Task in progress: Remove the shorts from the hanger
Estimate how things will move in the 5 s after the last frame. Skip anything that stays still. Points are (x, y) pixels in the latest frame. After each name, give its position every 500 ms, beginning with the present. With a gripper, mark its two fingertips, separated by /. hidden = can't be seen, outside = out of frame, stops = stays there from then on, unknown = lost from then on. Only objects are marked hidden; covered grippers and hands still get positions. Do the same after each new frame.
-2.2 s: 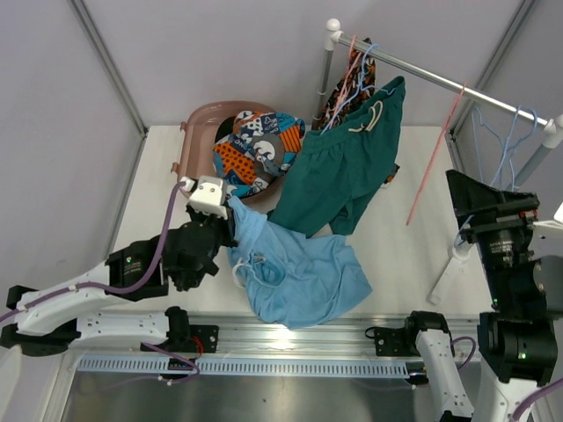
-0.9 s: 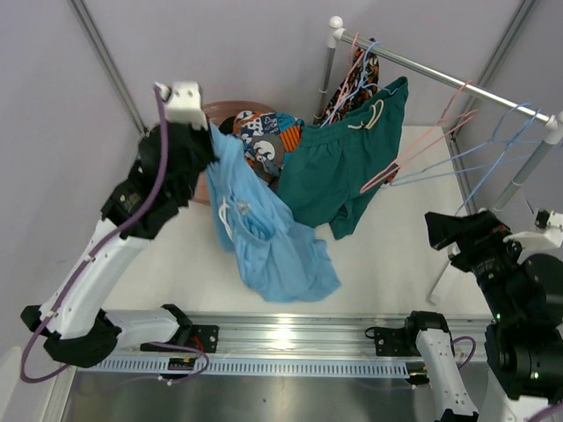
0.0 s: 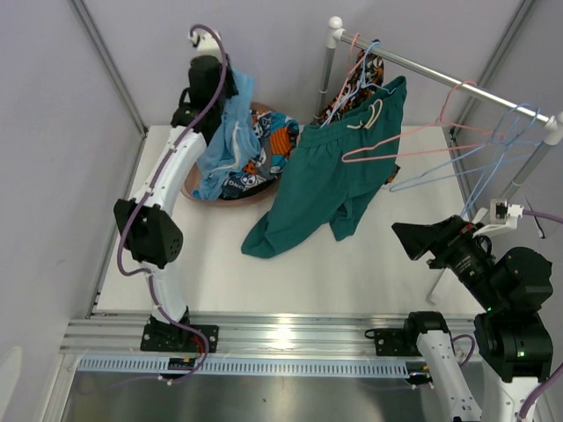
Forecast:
light blue shorts: (227, 141) (237, 149) stops
dark green shorts: (330, 176) (330, 176) (330, 176) (329, 177) (327, 180) (347, 175) (358, 175) (361, 184) (361, 192) (361, 203) (368, 220)
orange camouflage shorts: (355, 118) (355, 118) (355, 118) (354, 118) (352, 118) (343, 113) (343, 115) (344, 118) (344, 120) (345, 121) (349, 129)
blue wire hanger: (359, 95) (359, 95) (359, 95) (358, 95) (357, 95) (371, 91) (390, 96) (399, 108) (400, 114) (398, 124) (395, 143)
robot's left gripper: (220, 78)/(232, 76) (180, 123)/(215, 117) (178, 198)/(211, 197) (180, 216)/(213, 216) (182, 216)/(215, 216) (182, 215)/(215, 215) (207, 176)/(240, 184) (302, 199)/(323, 223) (333, 207)/(347, 226) (336, 231)/(336, 231) (325, 284)/(325, 284)
robot's right gripper: (395, 221)/(416, 226) (393, 151)/(405, 155) (341, 105)/(360, 114) (333, 92)/(353, 101) (337, 98)/(341, 100) (348, 107)/(349, 107) (367, 101)/(367, 101) (375, 119)/(375, 119) (377, 122)/(377, 122) (381, 121)/(382, 121) (389, 118)/(389, 118)

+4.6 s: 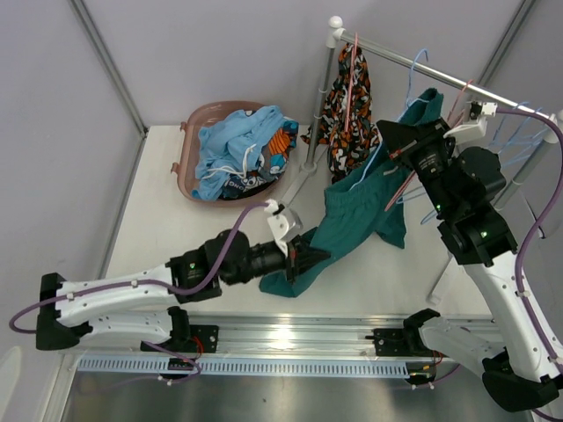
dark green shorts: (361, 207) (366, 220) (351, 213) (344, 212) (322, 231) (301, 254) (293, 270) (292, 270) (285, 259) (263, 232) (231, 170)
orange camouflage shorts: (345, 121) (349, 129) (346, 123) (346, 124) (348, 134) (351, 142) stops
blue wire hanger: (487, 171) (486, 171) (487, 171) (494, 172) (490, 171) (493, 171) (503, 171) (500, 171) (496, 171) stops
blue wire hanger: (398, 127) (391, 147) (381, 159) (410, 174) (398, 168) (388, 152) (393, 130) (399, 135) (405, 142) (408, 136) (409, 134)
robot's left gripper: (330, 253)/(330, 253) (326, 280)/(326, 280) (327, 213)/(327, 213) (323, 190)/(323, 190) (314, 199)/(314, 199) (268, 227)/(268, 227) (258, 243)/(258, 243) (257, 242)/(257, 242) (246, 221)/(246, 221) (224, 174)/(224, 174) (174, 42)/(174, 42)
robot's right gripper: (383, 121)/(383, 122) (387, 120)/(387, 120) (367, 134)/(366, 134) (400, 147)/(399, 147) (396, 143)/(396, 144) (366, 122)/(366, 123) (384, 99)/(384, 100) (384, 120)/(384, 120) (388, 113)/(386, 139) (406, 136)/(420, 162) (414, 168)/(435, 189)

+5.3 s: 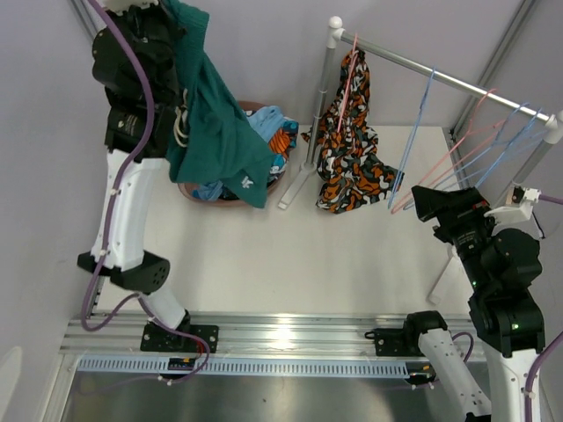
dark green shorts: (214, 119) (224, 133) (228, 139) stops
orange camouflage shorts: (352, 145) (352, 145) (352, 145) (352, 145) (352, 145) (352, 145) (350, 146) (349, 146) (346, 145) (344, 134) (339, 141)
blue wire hanger: (411, 139) (406, 134) (402, 134) (402, 134) (402, 131) (404, 130) (407, 132) stops
pink wire hanger: (348, 91) (348, 91) (348, 91) (349, 91) (349, 91) (349, 91) (349, 91) (349, 91) (342, 90) (347, 75) (358, 81)
robot's left gripper: outside (208, 86)/(238, 82) (179, 109)/(216, 102) (174, 188)/(209, 186) (172, 212)/(205, 210) (172, 211)/(206, 209) (172, 211)/(206, 209) (171, 211)/(205, 209) (171, 211)/(205, 209) (181, 206)/(215, 206) (299, 214)/(326, 238)
robot's right gripper: (415, 185)/(435, 202) (401, 181)/(420, 192) (387, 124)/(407, 132) (331, 93)/(355, 104) (312, 98)/(334, 106) (305, 97)/(333, 102) (330, 98)/(363, 104) (324, 115)/(347, 118) (332, 119)/(333, 119) (337, 105)/(337, 105) (345, 119)/(346, 119)

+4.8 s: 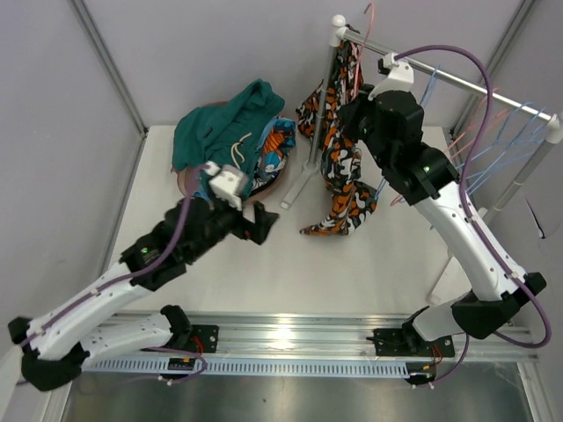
orange camouflage shorts: (340, 139) (338, 143) (341, 147) (335, 185) (325, 201) (314, 203) (289, 203) (218, 159) (197, 123) (231, 134) (231, 147)
pink wire hanger: (357, 72) (360, 91) (368, 94) (360, 119) (356, 133) (377, 150) (396, 179) (387, 175) (384, 151) (388, 125) (381, 113)
robot's left gripper: (247, 197)/(278, 214) (333, 213)/(360, 239) (357, 215)/(357, 215) (345, 257)/(345, 257) (321, 297)/(321, 297) (297, 234)/(297, 234) (272, 142)/(272, 142) (175, 50)/(175, 50) outside (221, 93)/(251, 87) (189, 141)/(221, 134)
robot's right gripper: (343, 108)/(344, 108) (343, 125)/(344, 125) (349, 128)/(350, 128) (350, 133)/(350, 133) (347, 141)/(348, 141) (375, 154)/(375, 154) (389, 204)/(389, 204) (383, 175)/(384, 175) (380, 165)/(381, 166) (377, 133)/(378, 133) (374, 116)/(374, 117)

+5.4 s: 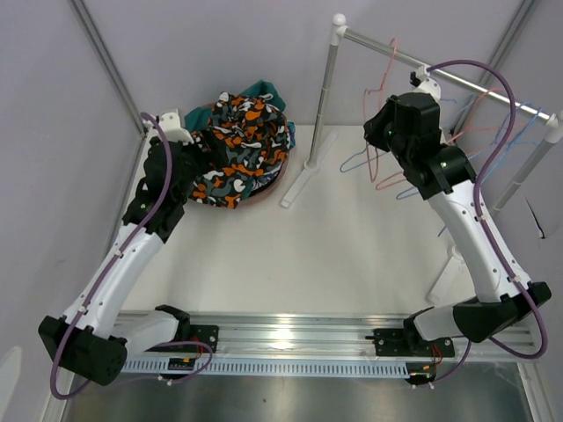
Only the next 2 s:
pink wire hanger: (378, 114) (371, 121) (368, 119) (370, 112) (369, 110)
robot's left gripper: (191, 148)/(224, 142) (173, 148)/(208, 142) (168, 188)/(202, 186) (170, 221)/(203, 221) (172, 223)/(205, 222)
robot's right gripper: (367, 124)/(371, 126) (368, 115)/(399, 132) (396, 187)/(426, 188) (400, 238)/(425, 238) (407, 234)/(438, 235)

